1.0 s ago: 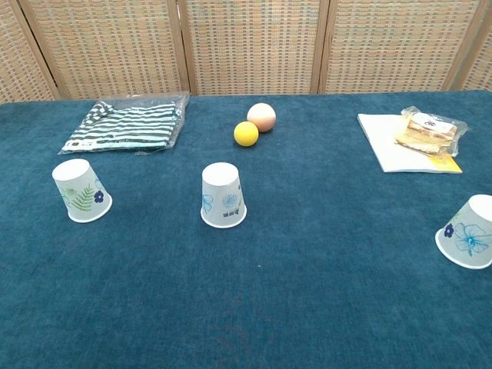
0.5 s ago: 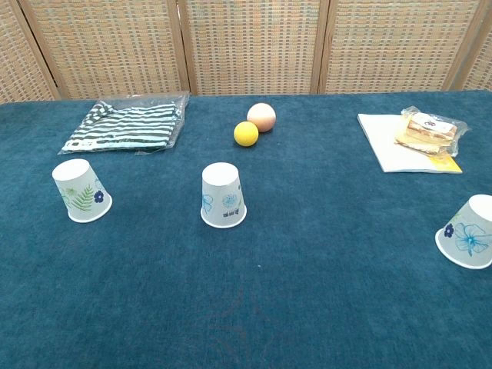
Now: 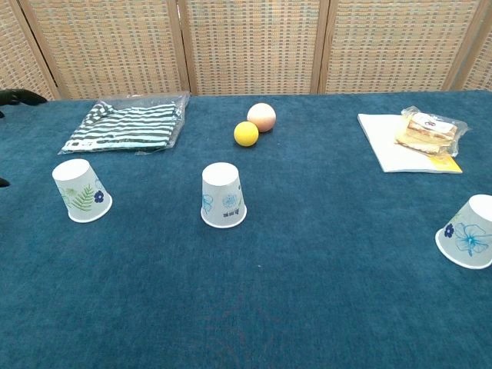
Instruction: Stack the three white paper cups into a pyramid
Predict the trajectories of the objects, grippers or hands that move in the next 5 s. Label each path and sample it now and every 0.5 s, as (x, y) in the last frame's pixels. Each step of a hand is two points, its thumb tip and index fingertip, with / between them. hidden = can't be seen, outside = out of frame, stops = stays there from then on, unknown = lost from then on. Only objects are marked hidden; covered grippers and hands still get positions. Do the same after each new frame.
white paper cup with green fern print: (82, 191) (83, 190) (90, 183) (138, 177) (165, 184) (175, 193) stops
white paper cup with large blue flower print: (471, 232) (471, 232) (471, 232) (471, 232) (471, 232) (471, 232) (471, 232) (471, 232) (471, 232) (470, 230) (460, 209)
left robot hand: (9, 184)/(46, 101) (53, 189)/(73, 140) (76, 185)/(85, 151) (124, 178)/(132, 144) (154, 184)/(162, 150) (165, 198)/(201, 126) (50, 131)/(67, 31) outside outside outside outside
right robot hand: outside outside outside outside outside outside outside (490, 206)/(489, 138) (490, 231)/(454, 184) (487, 229)/(460, 199) (476, 206)/(452, 179)

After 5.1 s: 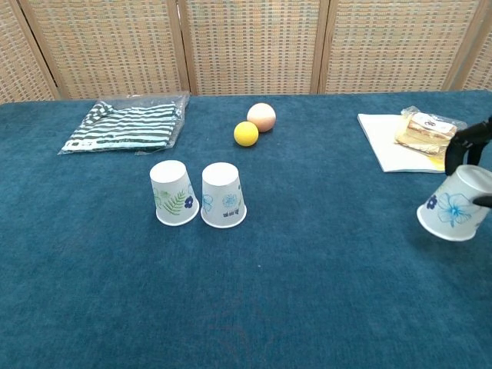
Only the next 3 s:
white paper cup with large blue flower print: (457, 204) (317, 134) (205, 120) (195, 133) (193, 145) (193, 150) (194, 151)
right robot hand: (474, 201)/(450, 174) (324, 131)/(299, 106) (201, 118)/(177, 96) (185, 132)/(166, 111) (182, 143)/(165, 123) (191, 158)/(151, 112) (247, 123)/(211, 40)

